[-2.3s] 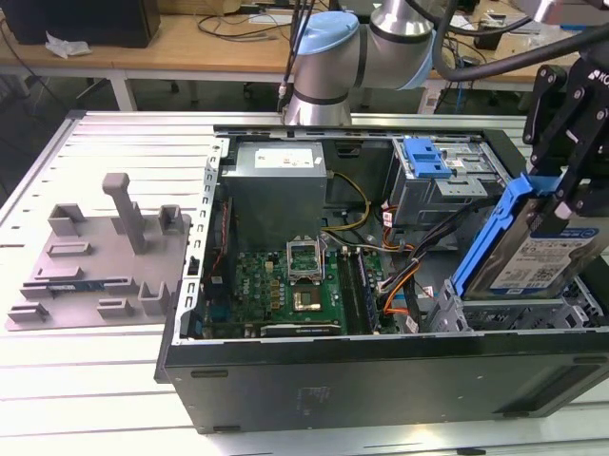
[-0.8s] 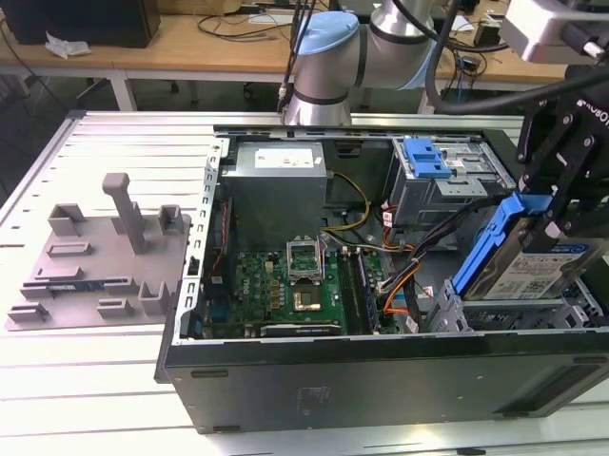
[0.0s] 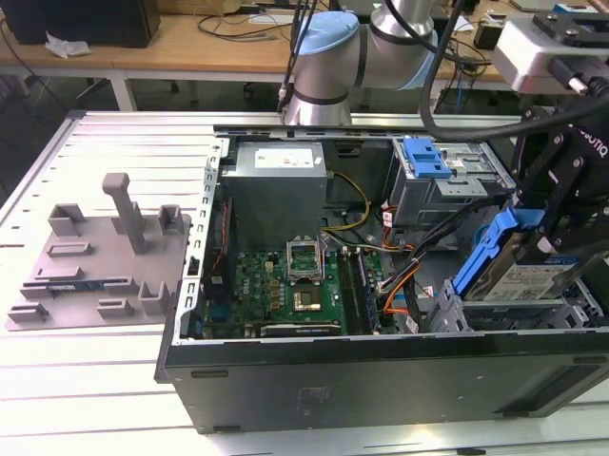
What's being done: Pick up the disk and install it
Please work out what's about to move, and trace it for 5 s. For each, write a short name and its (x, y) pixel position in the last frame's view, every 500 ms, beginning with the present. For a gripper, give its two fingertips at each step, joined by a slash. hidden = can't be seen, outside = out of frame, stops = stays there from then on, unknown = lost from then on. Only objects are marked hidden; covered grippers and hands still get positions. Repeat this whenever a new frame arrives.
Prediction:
hard drive in blue caddy: (524, 273) (521, 276) (518, 280) (515, 283) (512, 286) (505, 296) (495, 310) stops
gripper: (517, 227)/(530, 251) (515, 232)/(528, 255) (514, 235)/(526, 258) (512, 232)/(528, 262) (512, 231)/(528, 261) (512, 230)/(528, 260) (510, 226)/(530, 262) (511, 226)/(530, 262) (511, 226)/(530, 262) (511, 226)/(530, 262) (500, 210)/(518, 242)

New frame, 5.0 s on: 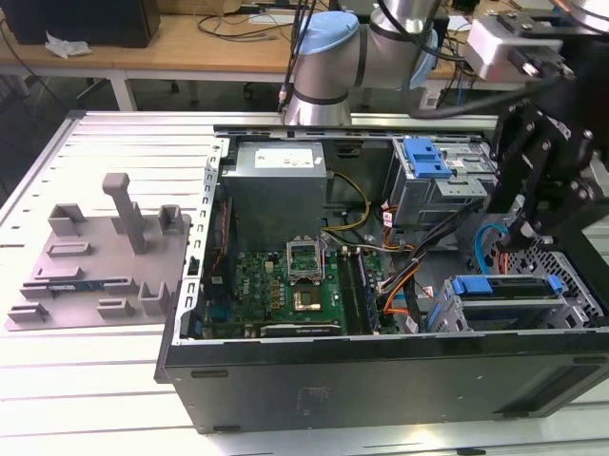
gripper: (500, 210)/(518, 242) (494, 190)/(511, 218) (519, 188)/(539, 216) (532, 188)/(551, 215) (534, 189)/(550, 216) (528, 180)/(544, 204) (531, 177)/(543, 193) (535, 180)/(546, 194) (538, 188)/(550, 201) (542, 196)/(556, 207) (543, 195)/(556, 206)

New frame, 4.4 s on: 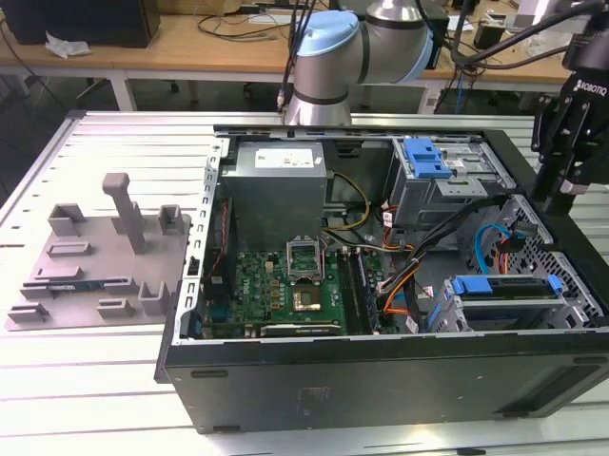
gripper: (543, 195)/(556, 207) (543, 195)/(556, 207) (545, 195)/(557, 206) (539, 198)/(550, 209) (530, 200)/(539, 210) (531, 202)/(540, 212) (529, 205)/(538, 215) (528, 209)/(537, 219) (529, 213)/(538, 223) stops

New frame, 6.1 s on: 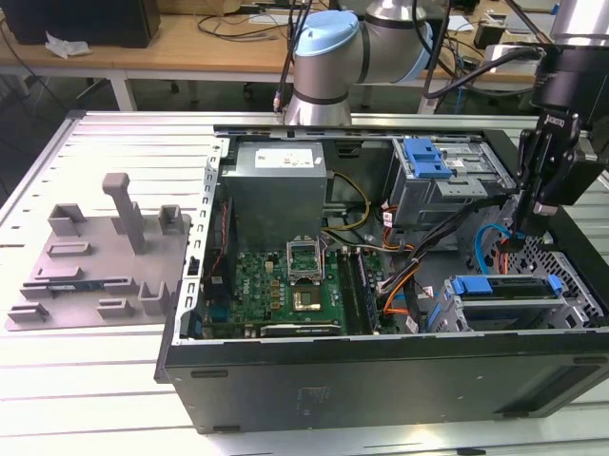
gripper: (527, 219)/(536, 228) (530, 224)/(532, 226) (530, 224)/(532, 227) (530, 224)/(532, 227) (530, 225)/(532, 227) (531, 227)/(533, 229) (533, 229)/(535, 232) (533, 230)/(535, 233) (534, 232)/(536, 235) (534, 233)/(536, 237) (536, 238)/(538, 241)

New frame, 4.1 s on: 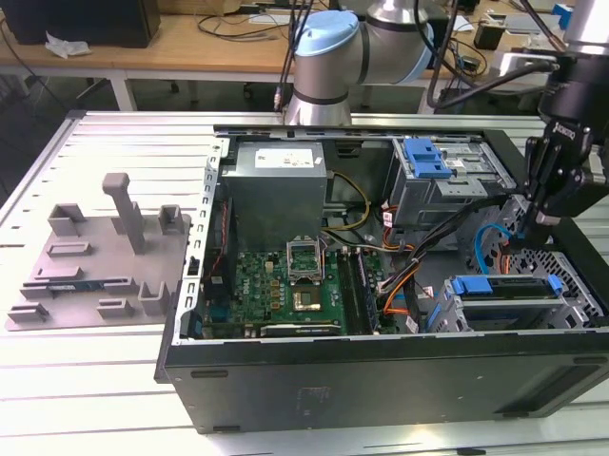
gripper: (534, 232)/(536, 235) (534, 234)/(536, 237) (536, 239)/(538, 242) (537, 242)/(539, 246) (539, 243)/(542, 247) (538, 243)/(541, 246) (535, 241)/(537, 245) (537, 246)/(540, 250) (537, 248)/(540, 252) (538, 249)/(541, 253) (537, 253)/(540, 257)

